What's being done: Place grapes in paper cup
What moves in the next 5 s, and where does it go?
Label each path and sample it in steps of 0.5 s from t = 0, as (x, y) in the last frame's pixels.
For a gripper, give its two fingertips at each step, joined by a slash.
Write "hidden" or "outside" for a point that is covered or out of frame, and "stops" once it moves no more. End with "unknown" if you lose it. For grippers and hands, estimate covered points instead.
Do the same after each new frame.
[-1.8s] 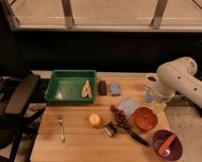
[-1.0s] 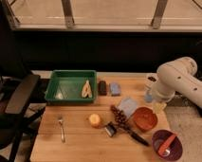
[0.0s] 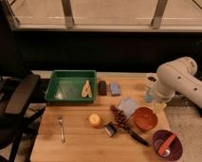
bunch of red grapes: (120, 116) (120, 116) (120, 116) (120, 116) (120, 116) (120, 116) (120, 116) (119, 116) (119, 116) (119, 115) (118, 110)
robot's right gripper: (155, 114)/(150, 95) (154, 113)/(151, 94) (141, 109)/(141, 91) (132, 106)/(135, 91) (131, 107)/(135, 93) (121, 114)/(127, 100) (118, 119)/(124, 107) (117, 122)/(124, 111) (119, 123)/(121, 118) (121, 117)/(122, 116) (119, 110)/(119, 109)

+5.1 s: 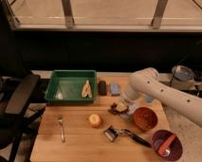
bunch of red grapes: (118, 109) (120, 90) (121, 72) (124, 71) (138, 70) (151, 68) (156, 68) (159, 67) (157, 69) (156, 73) (156, 74)
robot's right gripper: (119, 108)/(119, 107) (119, 87)/(120, 86) (121, 70)/(122, 69) (123, 69)/(123, 68) (139, 67)/(139, 66) (150, 66)/(151, 65) (156, 65)/(157, 64) (159, 65)/(160, 64) (157, 67)/(158, 66) (157, 71)/(158, 70) (157, 70)/(158, 70)

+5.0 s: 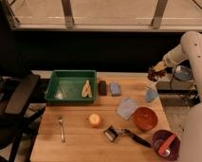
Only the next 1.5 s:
bunch of red grapes: (156, 74) (156, 75) (155, 77) (155, 78)
robot's right gripper: (157, 70)/(158, 70) (151, 73)/(157, 68) (150, 73)/(162, 66) (151, 71)/(164, 64)

